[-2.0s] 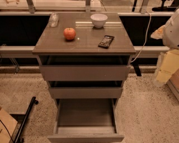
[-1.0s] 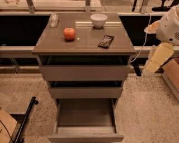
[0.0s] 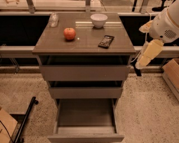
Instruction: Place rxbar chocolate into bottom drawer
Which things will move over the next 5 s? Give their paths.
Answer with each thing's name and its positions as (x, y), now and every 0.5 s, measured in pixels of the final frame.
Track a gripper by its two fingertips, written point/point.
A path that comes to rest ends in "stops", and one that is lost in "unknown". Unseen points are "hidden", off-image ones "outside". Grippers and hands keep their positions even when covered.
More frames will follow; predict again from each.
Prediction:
robot gripper with yellow fingers: (138, 67)/(140, 30) (126, 62)/(134, 29) (113, 55)/(123, 28) (108, 51)/(118, 28) (106, 51)/(118, 29) (104, 49)/(118, 29) (103, 49)/(118, 31) (102, 49)/(116, 34) (102, 49)/(113, 35) (102, 48)/(111, 36) (102, 47)/(107, 38)

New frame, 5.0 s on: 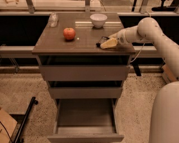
robot gripper with yellow fingers: (102, 47)/(107, 38) (102, 47)/(107, 39) (102, 47)/(107, 39) (102, 47)/(107, 39) (102, 47)/(107, 39) (102, 47)/(107, 39) (102, 47)/(107, 39) (102, 46)/(110, 36) (100, 46)/(111, 33) (97, 45)/(111, 29) (96, 45)/(110, 28)

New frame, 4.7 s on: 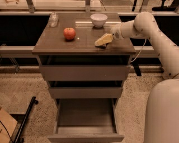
black chocolate rxbar: (104, 42) (104, 42) (104, 42) (104, 42) (103, 41) (106, 41) (112, 39) (120, 38) (126, 49) (128, 67) (124, 78)
robot gripper with yellow fingers: (96, 44)/(111, 27) (96, 45)/(110, 29) (95, 46)/(110, 30) (97, 46)/(107, 34) (98, 44)/(103, 37) (101, 41)/(103, 38) (108, 37)/(109, 35) (117, 34)/(117, 31) (122, 45)/(122, 42) (125, 62)/(124, 60) (121, 73)/(120, 71)

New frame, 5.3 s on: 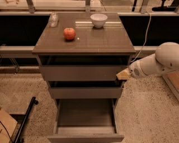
black chocolate rxbar: (120, 82) (118, 84) (114, 91) (112, 96) (109, 101) (104, 107) (102, 110) (98, 112) (94, 115) (94, 119) (95, 123)
robot gripper with yellow fingers: (117, 77)/(117, 75) (115, 80)/(115, 78) (112, 87)/(111, 85) (109, 92)/(109, 90) (106, 97)/(106, 96) (102, 103)/(102, 101) (100, 107)/(100, 105) (97, 109)/(96, 107) (92, 111)/(92, 110) (92, 115)/(92, 114) (93, 118)/(94, 116)

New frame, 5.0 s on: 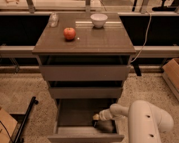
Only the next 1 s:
robot gripper with yellow fingers: (93, 118)/(94, 116) (93, 118)/(94, 116) (90, 119)/(95, 113)

